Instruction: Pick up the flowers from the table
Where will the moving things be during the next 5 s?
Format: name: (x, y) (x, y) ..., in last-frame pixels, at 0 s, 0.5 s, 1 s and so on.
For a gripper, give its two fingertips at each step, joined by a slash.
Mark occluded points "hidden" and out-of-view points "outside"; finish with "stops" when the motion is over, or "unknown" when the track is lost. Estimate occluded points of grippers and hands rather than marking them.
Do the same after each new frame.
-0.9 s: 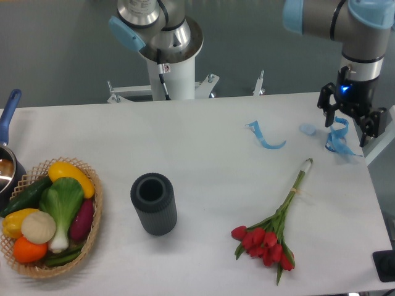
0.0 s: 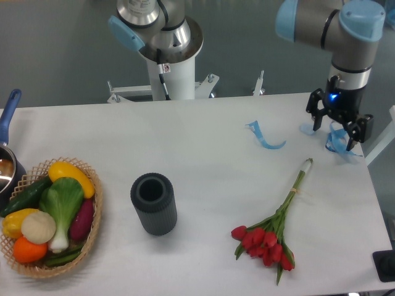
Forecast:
bunch of red tulips: (274, 228) (274, 228) (274, 228) (274, 228) (274, 228) (274, 228) (274, 228) (276, 227) (275, 214) (265, 192) (259, 173)
gripper: (350, 147)/(319, 128) (325, 164)/(295, 145) (309, 186)/(278, 169) (305, 206)/(274, 190) (295, 218)/(265, 201) (291, 221)/(264, 205) (286, 220)/(272, 212) (283, 218)/(278, 215) (287, 205)/(281, 203) (270, 185)/(262, 182) (265, 167)/(256, 164)

